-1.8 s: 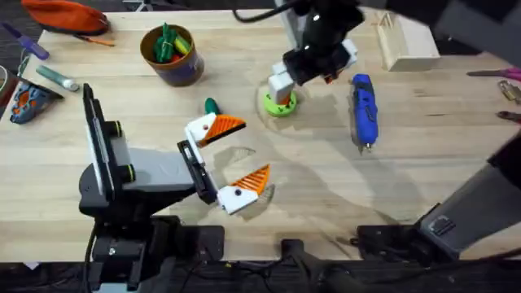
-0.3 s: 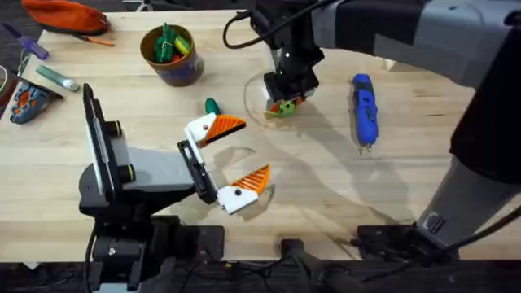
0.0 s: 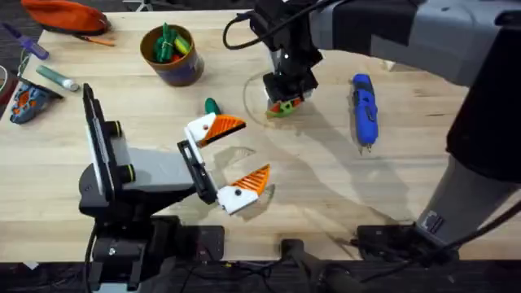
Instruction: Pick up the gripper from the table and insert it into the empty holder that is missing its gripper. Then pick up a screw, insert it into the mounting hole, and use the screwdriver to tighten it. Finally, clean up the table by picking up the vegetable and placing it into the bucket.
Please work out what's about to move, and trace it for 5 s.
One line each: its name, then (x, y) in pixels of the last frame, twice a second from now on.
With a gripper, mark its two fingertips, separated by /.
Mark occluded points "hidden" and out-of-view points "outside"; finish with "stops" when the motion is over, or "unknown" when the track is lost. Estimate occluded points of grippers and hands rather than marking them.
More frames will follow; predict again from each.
small black screw: (288, 106) (288, 106) (288, 106) (288, 106) (288, 106) (288, 106) (289, 100) (290, 82) (287, 58) hidden hidden
right gripper: (276, 112)/(294, 105) (282, 112)/(292, 107) (282, 111)/(291, 107) (286, 109)/(291, 107) (287, 108)/(291, 106) (287, 107)/(291, 106) (288, 101)/(292, 99) (288, 81)/(292, 79) (286, 57)/(290, 55) (262, 69)/(266, 67) (237, 88)/(241, 85)

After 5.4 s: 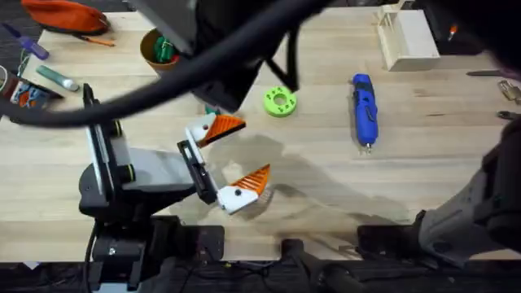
right gripper: (220, 100)/(224, 98) (210, 110)/(214, 107) (204, 117)/(208, 116) (201, 123)/(205, 122) (202, 126)/(206, 125) stops

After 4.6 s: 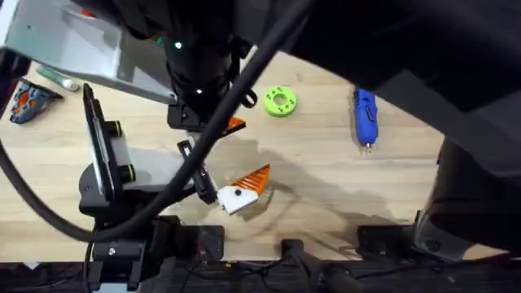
right gripper: (204, 127)/(208, 126) (204, 127)/(208, 126) (204, 129)/(208, 127) (204, 129)/(208, 127) (202, 152)/(210, 106) (209, 138)/(230, 89) (231, 101)/(275, 55) (269, 79)/(321, 50) (319, 79)/(374, 67) (358, 84)/(415, 87) (352, 105)/(404, 110)

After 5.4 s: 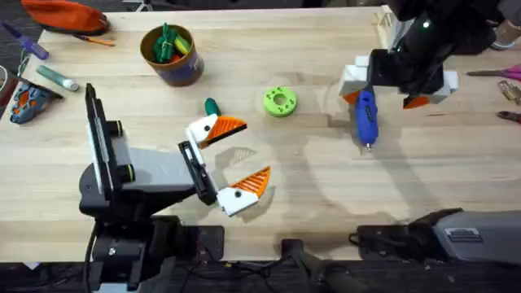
blue electric screwdriver: (365, 111) (365, 111) (365, 111) (365, 111) (365, 111) (365, 111) (365, 111) (365, 111) (367, 111) (374, 95) (382, 75)
small black screw: (207, 128) (210, 136) (214, 143) (217, 150) stops
left gripper: (247, 125)/(270, 166) (251, 132)/(266, 158) (255, 138)/(262, 151) (258, 143)/(259, 145) stops
right gripper: (351, 103)/(404, 108) (353, 99)/(406, 104) (354, 94)/(407, 100) (357, 89)/(407, 95) (346, 92)/(389, 94) (345, 96)/(387, 98) (344, 101)/(384, 101) (344, 106)/(383, 107) (352, 106)/(381, 105) (361, 84)/(386, 84) (370, 56)/(393, 57)

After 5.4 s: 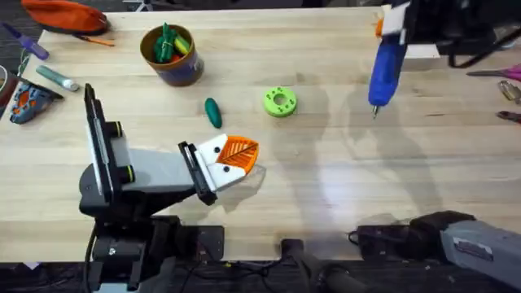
blue electric screwdriver: (389, 59) (382, 17) (353, 25) (287, 21) (253, 35) (239, 44) (217, 56) (208, 62) (197, 70) (188, 69) (185, 72)
right gripper: (377, 34)/(399, 36) (370, 4)/(402, 5) (335, 0)/(367, 0) (269, 0)/(290, 0) (238, 26)/(239, 1) (228, 60)/(212, 18) (211, 91)/(198, 45) (204, 102)/(194, 55) (192, 110)/(185, 60) (182, 107)/(175, 57) (180, 107)/(173, 58)

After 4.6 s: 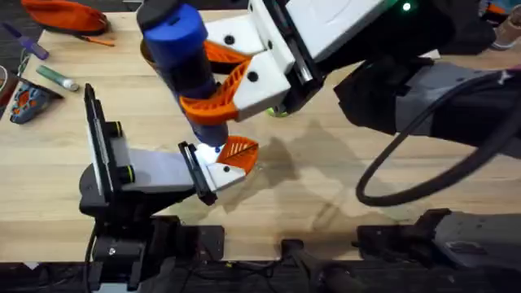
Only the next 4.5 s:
blue electric screwdriver: (186, 68) (184, 72) (182, 74) (182, 75) (182, 75) (181, 77) (179, 81) (177, 81) (166, 59) (192, 24)
right gripper: (181, 106)/(173, 56) (179, 108)/(173, 58) (177, 109)/(171, 60) (177, 110)/(171, 61) (177, 110)/(171, 61) (176, 111)/(170, 63) (175, 114)/(169, 66) (173, 112)/(167, 65) (163, 97)/(156, 44) (162, 10)/(162, 0)

